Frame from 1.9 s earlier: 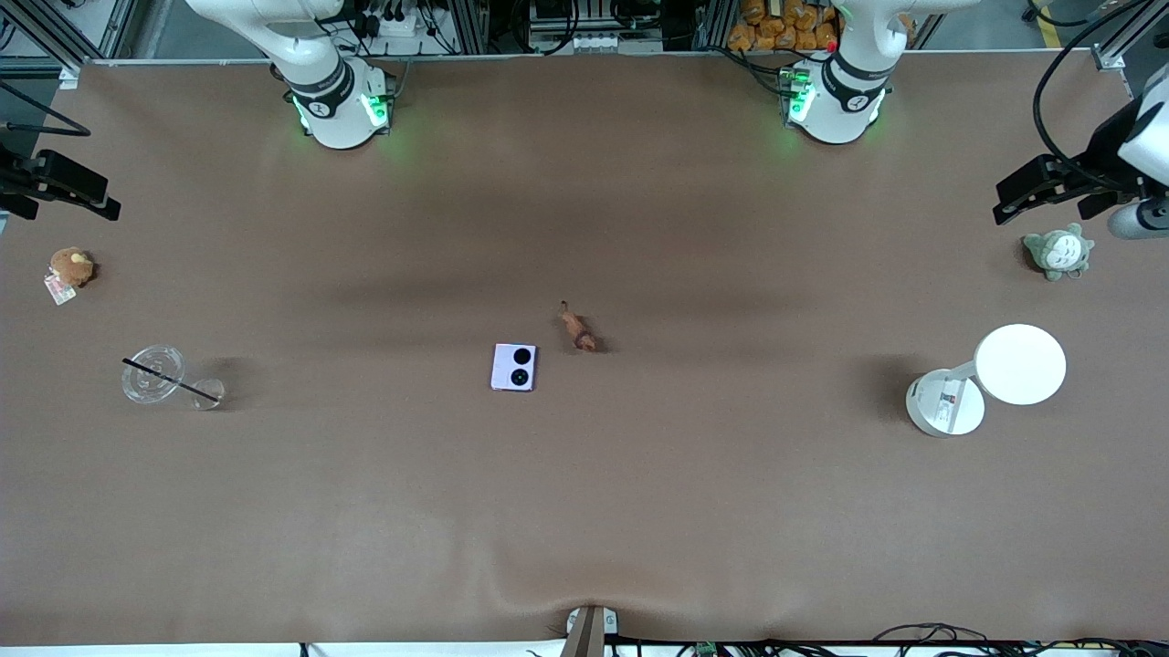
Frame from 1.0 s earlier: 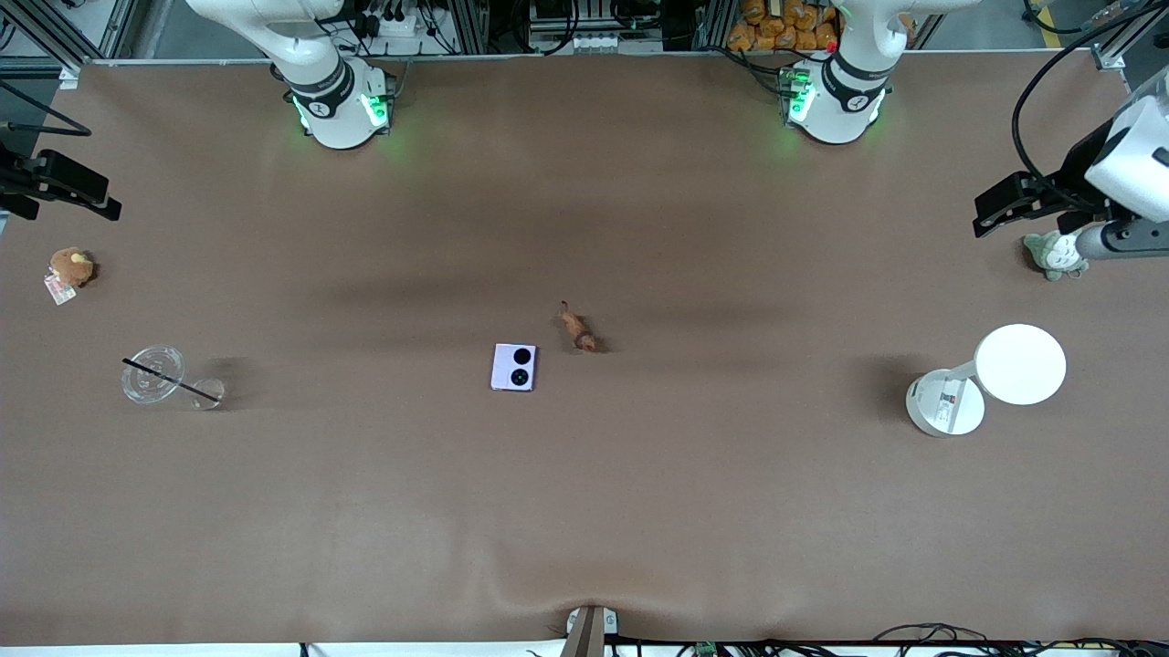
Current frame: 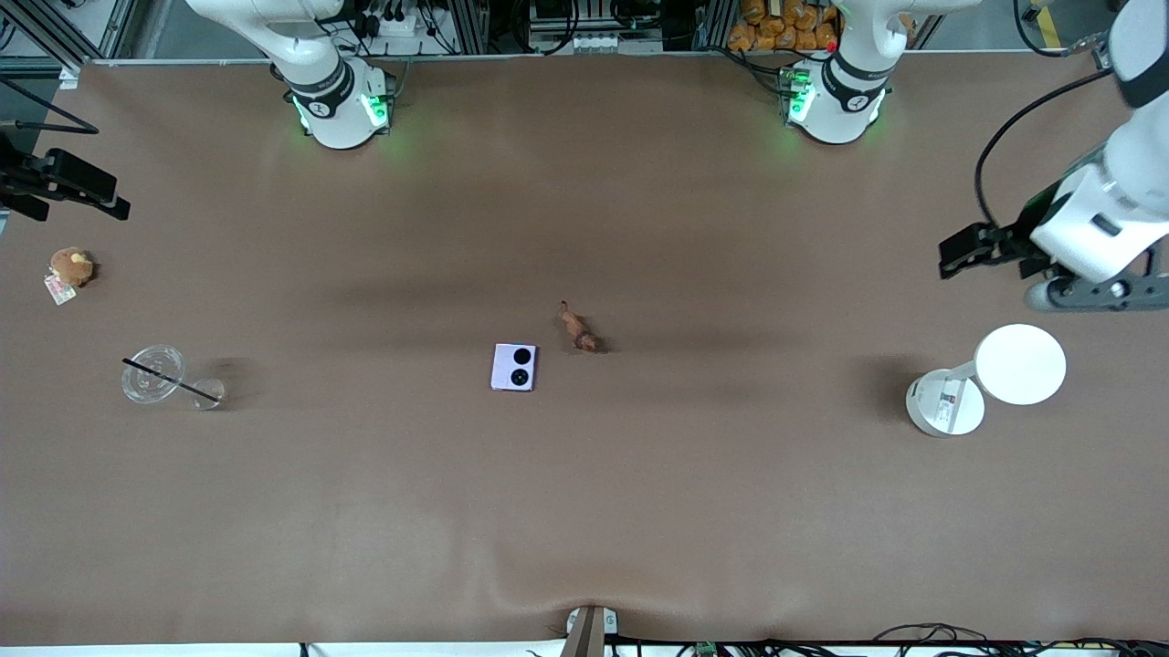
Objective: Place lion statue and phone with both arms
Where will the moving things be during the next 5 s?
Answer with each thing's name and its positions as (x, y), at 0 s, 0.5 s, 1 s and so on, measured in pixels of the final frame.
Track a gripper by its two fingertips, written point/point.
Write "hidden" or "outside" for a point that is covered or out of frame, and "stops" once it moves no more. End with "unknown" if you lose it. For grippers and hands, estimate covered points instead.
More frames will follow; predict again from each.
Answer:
robot's left gripper: (946, 275)/(1020, 273) (860, 305)/(928, 298) (738, 333)/(798, 318) (631, 359)/(681, 334) (581, 362)/(622, 334) (560, 348)/(599, 321) (573, 349)/(597, 335) (607, 360)/(625, 351) (701, 366)/(723, 364) (778, 377)/(801, 380) (821, 381)/(842, 389)
robot's right gripper: (51, 214)/(126, 213) (52, 222)/(126, 220) (54, 223)/(128, 222) (53, 226)/(128, 222) (57, 236)/(131, 231) (115, 256)/(182, 250) (162, 275)/(224, 268) (260, 320)/(320, 320) (382, 363)/(438, 365) (449, 366)/(499, 370) (481, 367)/(529, 370)

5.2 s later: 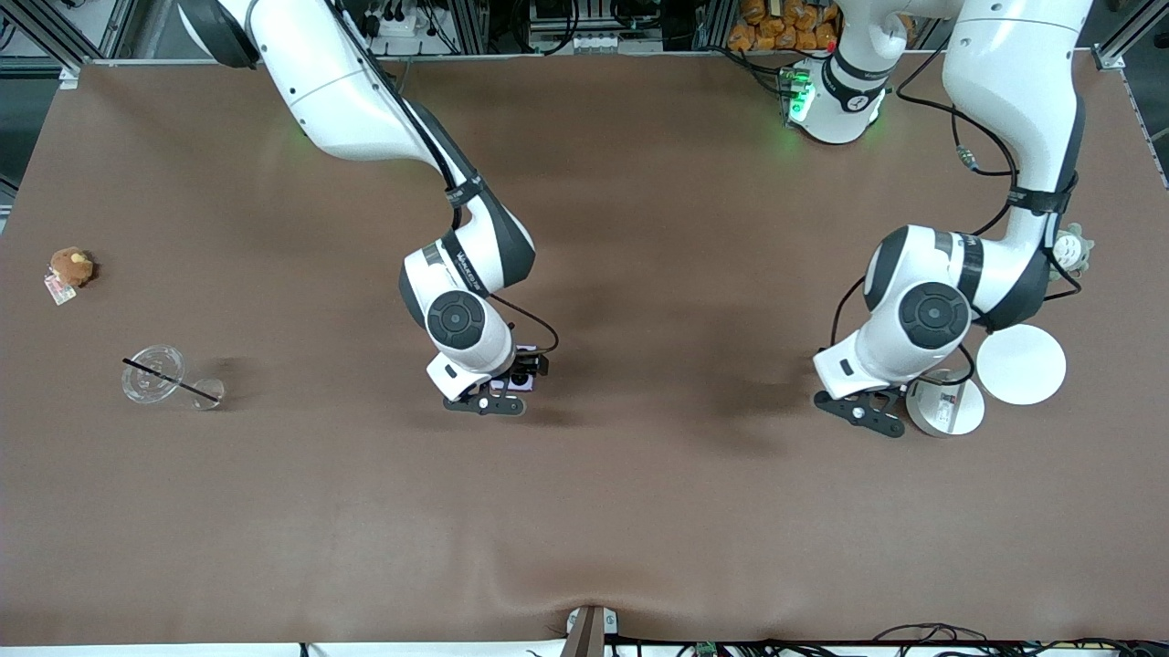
lavender flip phone: (513, 367) (513, 367) (499, 372) (474, 381) (378, 394) (309, 399) (285, 398) (277, 402) stops
robot's left gripper: (834, 383)/(855, 391) (849, 393)/(870, 400) (861, 399)/(881, 407) (865, 403)/(885, 411) (855, 400)/(905, 419) (875, 384)/(933, 402) (893, 360)/(958, 374) (961, 305)/(1037, 306) (1004, 249)/(1081, 244) (986, 207)/(1059, 200) (983, 216)/(1055, 208)
robot's right gripper: (485, 368)/(533, 371) (488, 372)/(534, 376) (487, 368)/(533, 373) (477, 377)/(517, 383) (352, 398)/(396, 403) (274, 398)/(315, 402) (264, 399)/(304, 404) (255, 404)/(294, 409) (253, 403)/(298, 409) (212, 404)/(263, 409) (111, 315)/(175, 318)

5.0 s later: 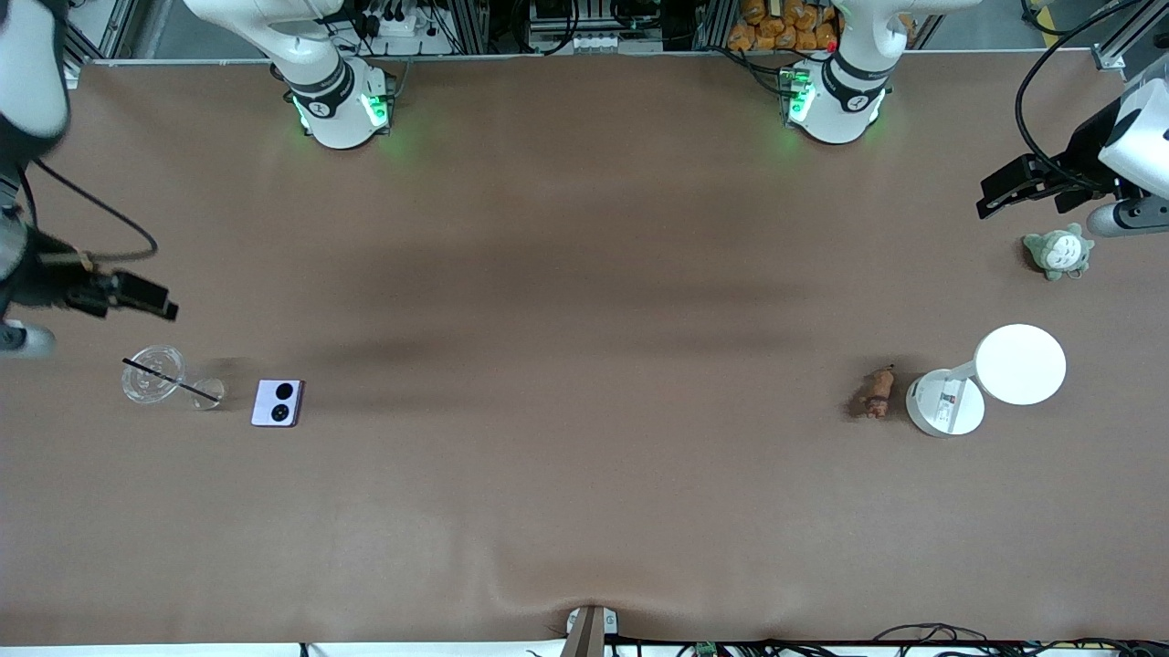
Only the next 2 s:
robot's right gripper: (109, 311)/(173, 313) (97, 249)/(168, 247) (80, 243)/(153, 242) stops

